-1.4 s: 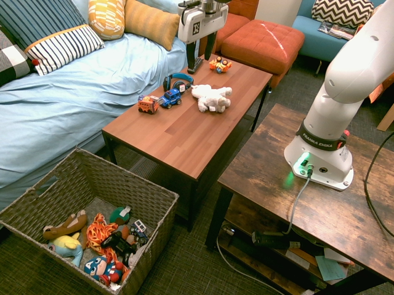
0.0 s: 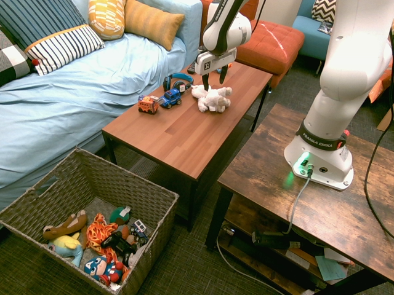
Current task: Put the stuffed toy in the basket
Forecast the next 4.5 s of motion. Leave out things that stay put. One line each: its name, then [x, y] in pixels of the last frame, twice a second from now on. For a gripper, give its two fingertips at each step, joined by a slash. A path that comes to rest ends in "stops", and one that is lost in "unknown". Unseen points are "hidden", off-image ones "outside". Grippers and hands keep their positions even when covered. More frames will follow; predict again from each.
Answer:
white stuffed animal: [211, 98] [211, 98] [213, 97] [211, 93] [207, 85] [185, 75] [156, 85] [111, 121] [85, 159] [74, 179]
gripper: [219, 83]/[206, 89] [218, 90]/[206, 97] [217, 93]/[205, 99] [216, 95]/[208, 99] [211, 91]/[208, 92] [184, 72]/[182, 73] [153, 85]/[151, 87] [102, 112]/[99, 114] [83, 158]/[80, 161] [72, 172]/[69, 175]

